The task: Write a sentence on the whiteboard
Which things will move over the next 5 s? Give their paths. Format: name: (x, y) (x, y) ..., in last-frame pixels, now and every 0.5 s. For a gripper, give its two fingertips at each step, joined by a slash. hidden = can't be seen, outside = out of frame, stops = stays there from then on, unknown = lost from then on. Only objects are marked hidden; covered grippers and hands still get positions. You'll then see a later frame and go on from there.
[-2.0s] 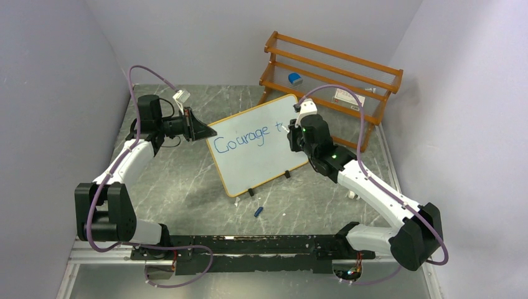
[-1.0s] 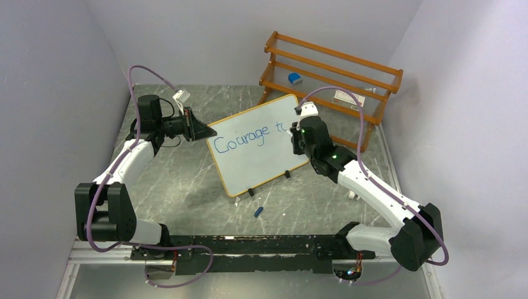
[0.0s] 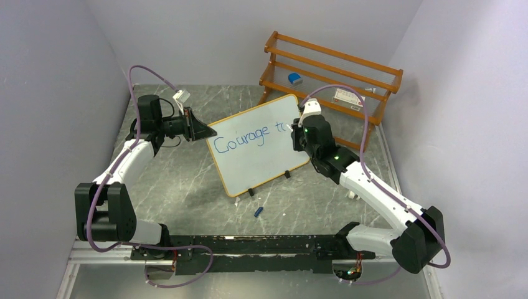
white marker pen: (296, 133) (294, 133) (293, 133) (294, 131) (296, 131) (297, 134) (297, 137) (295, 138) (295, 138) (295, 137) (284, 150)
robot's right gripper: (293, 133)/(295, 133) (290, 134)/(293, 133) (289, 133)/(292, 133) (290, 131)/(292, 131) (293, 132)/(295, 131) (294, 135)/(296, 135) (293, 138)/(296, 137) (293, 139)/(295, 139) (292, 139)/(294, 139) (292, 137)/(294, 136) (283, 149)/(286, 148)

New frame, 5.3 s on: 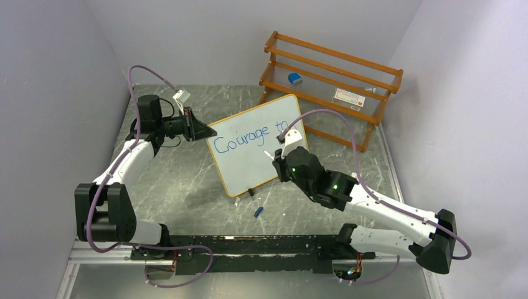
white marker pen: (276, 161) (258, 178) (245, 179) (239, 178) (235, 178) stops
robot's right gripper: (274, 161)/(277, 160) (256, 178)/(258, 177) (244, 181)/(246, 180) (237, 180)/(239, 179) stops

